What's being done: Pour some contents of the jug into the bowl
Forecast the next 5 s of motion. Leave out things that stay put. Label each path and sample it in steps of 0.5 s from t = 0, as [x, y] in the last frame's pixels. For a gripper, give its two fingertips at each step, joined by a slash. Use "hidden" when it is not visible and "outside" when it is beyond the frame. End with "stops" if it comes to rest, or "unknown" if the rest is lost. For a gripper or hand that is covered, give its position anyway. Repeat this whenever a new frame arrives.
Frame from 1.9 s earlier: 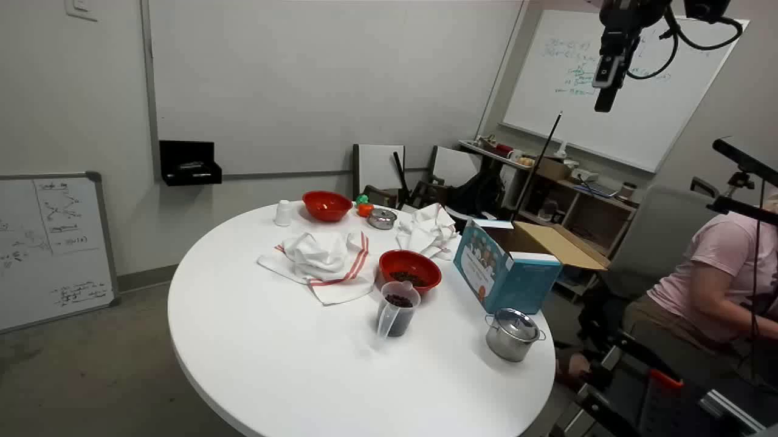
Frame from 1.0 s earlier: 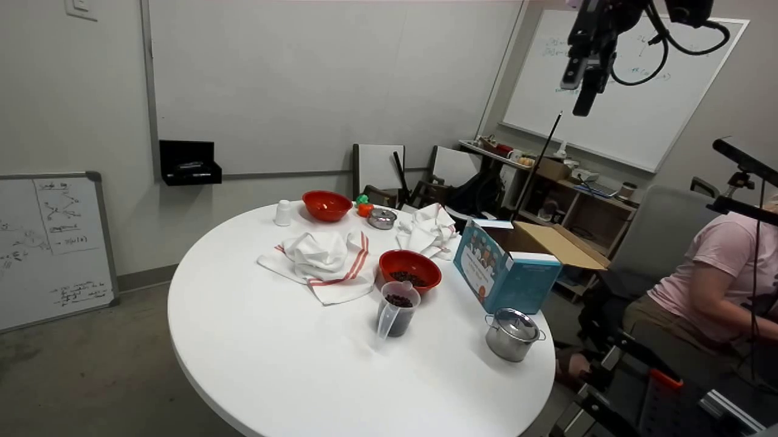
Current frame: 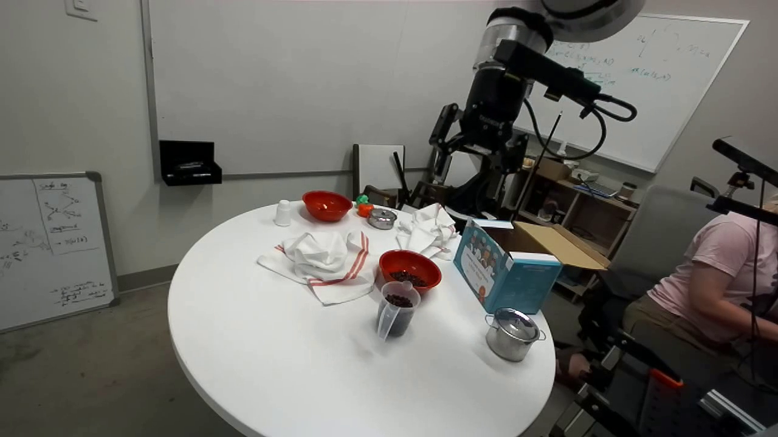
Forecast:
gripper: [489, 197]/[441, 183] [466, 225]/[416, 215] [469, 230]/[419, 220] [457, 257]/[409, 247] [429, 267]/[384, 260] [410, 288]/[366, 283] [412, 303]/[370, 298] [411, 309]/[367, 304] [411, 309]/[368, 304] [406, 314]/[375, 310] [397, 316]/[385, 314]

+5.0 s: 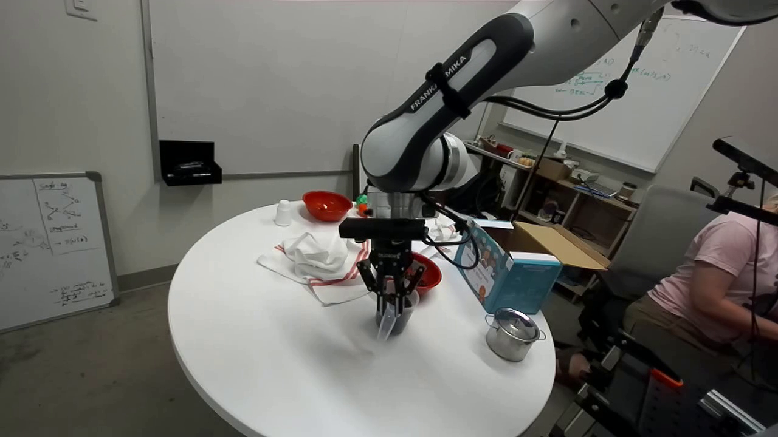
gripper: [397, 316]/[385, 314] [405, 314]/[379, 310] [412, 308]/[369, 303] [412, 311]/[369, 305] [411, 316]/[369, 308] [398, 323]/[378, 319] [389, 322]/[386, 321] [396, 322]/[380, 320] [407, 318]/[369, 312] [405, 309]/[361, 301] [398, 309]/[355, 298]

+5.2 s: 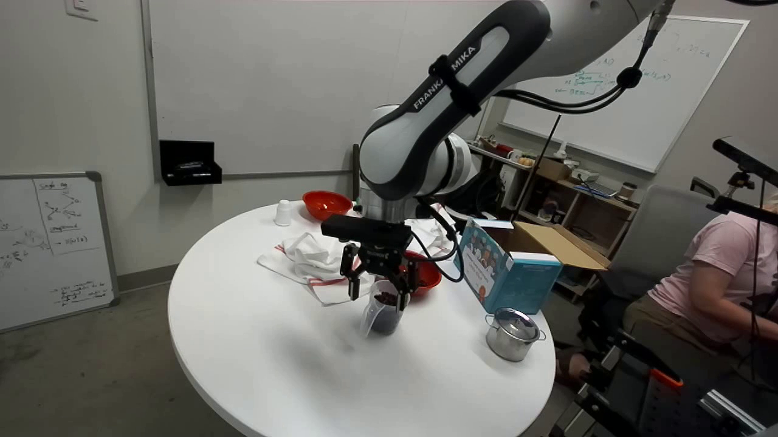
clear plastic measuring jug: [385, 308] [385, 308] [385, 308] [385, 297] [384, 277] [381, 251] [391, 231] [405, 242] [419, 251] stops
gripper: [398, 312]/[356, 300] [393, 320]/[357, 310] [376, 323]/[363, 319] [375, 322]/[364, 319] [372, 295]/[361, 291] [373, 257]/[363, 253] [391, 228]/[381, 223] [415, 235]/[403, 231] [434, 244]/[422, 240] [431, 247]/[419, 243] [421, 240]/[410, 236]

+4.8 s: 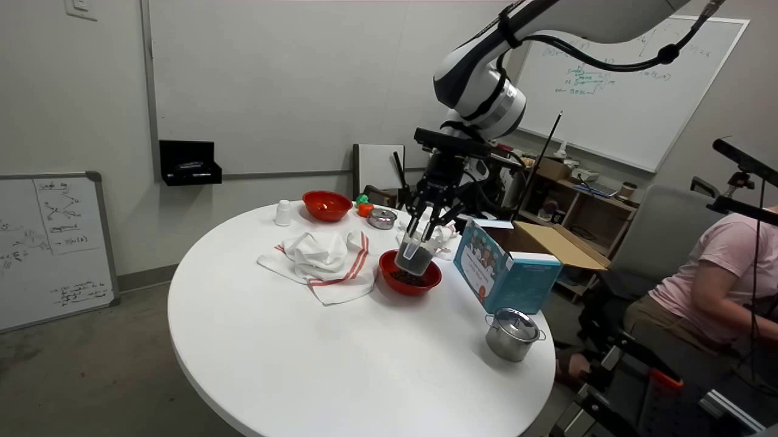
clear plastic measuring jug: [416, 250] [412, 247] [408, 244] [405, 242] [405, 244] [409, 233] [405, 228] [404, 221] [404, 216] [405, 212] [407, 208]
gripper: [424, 244]/[413, 240] [419, 234]/[408, 230] [418, 228]/[407, 224] [417, 220]/[406, 216] [417, 223]/[407, 219] [422, 210]/[413, 206] [421, 202]/[413, 198] [419, 196]/[411, 193] [421, 190]/[413, 186] [424, 186]/[415, 183] [426, 182]/[418, 178]

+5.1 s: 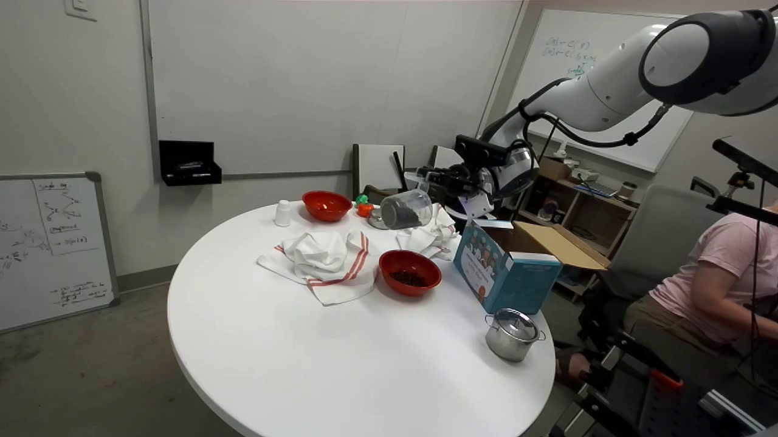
clear plastic measuring jug: [407, 208] [407, 203] [405, 203] [404, 204] [387, 214] [381, 231] [385, 251] [384, 268] [389, 279] [397, 285] [398, 286]
gripper: [427, 181]/[418, 178] [428, 175]/[420, 172] [429, 175]/[421, 172] [425, 176]/[416, 173] [403, 186]/[395, 183] [386, 206]/[378, 202] [385, 229]/[377, 226] [377, 250]/[368, 247] [374, 272]/[366, 268] [384, 284]/[375, 281] [383, 286]/[375, 282]

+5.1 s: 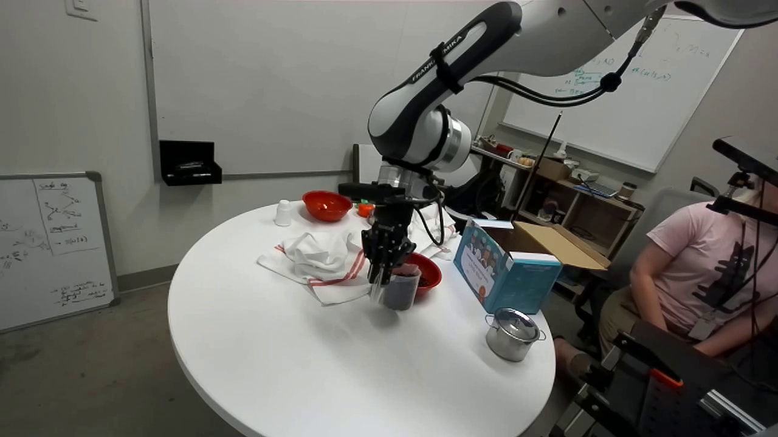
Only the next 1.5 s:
clear plastic measuring jug: [399, 286] [394, 291] [393, 299] [391, 303]
gripper: [382, 288]/[374, 284] [375, 293]/[367, 289] [374, 301]/[366, 296] [381, 307]/[361, 296]

